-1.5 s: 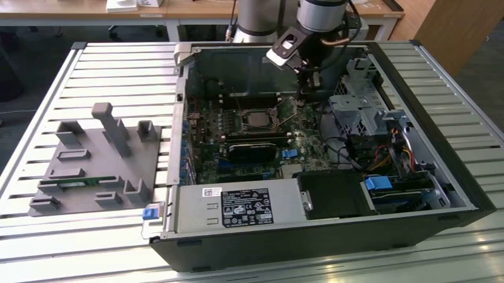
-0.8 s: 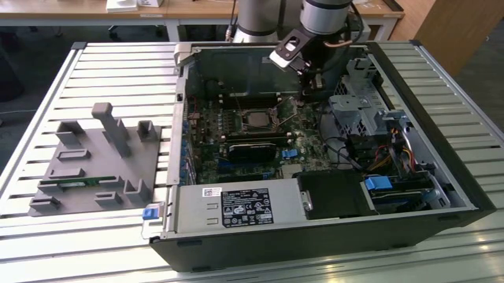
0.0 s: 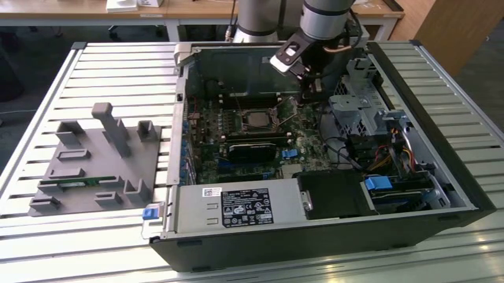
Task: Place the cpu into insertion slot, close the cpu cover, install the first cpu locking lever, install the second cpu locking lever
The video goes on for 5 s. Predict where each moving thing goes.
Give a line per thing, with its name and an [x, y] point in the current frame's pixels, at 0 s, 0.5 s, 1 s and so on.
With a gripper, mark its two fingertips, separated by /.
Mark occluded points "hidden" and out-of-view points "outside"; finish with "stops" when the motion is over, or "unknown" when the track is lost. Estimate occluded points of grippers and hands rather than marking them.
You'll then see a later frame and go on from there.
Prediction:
metal CPU socket cover: [286, 111] [285, 111] [285, 110] [284, 110] [283, 110] [283, 110] [281, 109] [280, 108] [278, 108] [276, 108] [271, 110]
gripper: [303, 108]/[303, 108] [303, 110]/[303, 109] [301, 110]/[301, 110] [298, 110]/[298, 110] [296, 110]/[296, 110] [295, 110]/[295, 110] [294, 111]/[294, 110] [292, 111]/[292, 110] [289, 111]/[289, 111] [286, 111]/[286, 111] [282, 112]/[282, 111]

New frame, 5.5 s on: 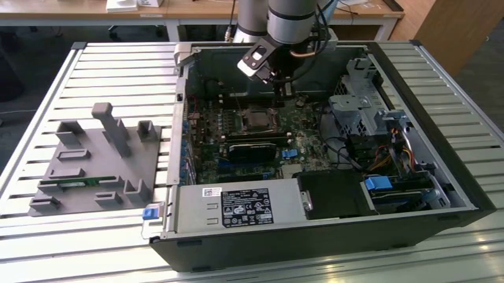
gripper: [278, 112]/[278, 112] [275, 113]/[275, 113] [273, 114]/[273, 114] [270, 115]/[270, 115] [267, 115]/[267, 115] [264, 116]/[264, 115] stops

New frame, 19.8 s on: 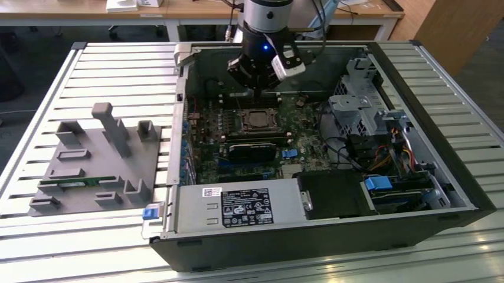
gripper: [256, 106]/[256, 106] [256, 106]/[255, 106] [255, 106]/[254, 106] [251, 106]/[251, 106] [248, 106]/[248, 106] [244, 107]/[244, 107] [240, 107]/[240, 108] [236, 108]/[236, 108] [233, 107]/[233, 107] stops

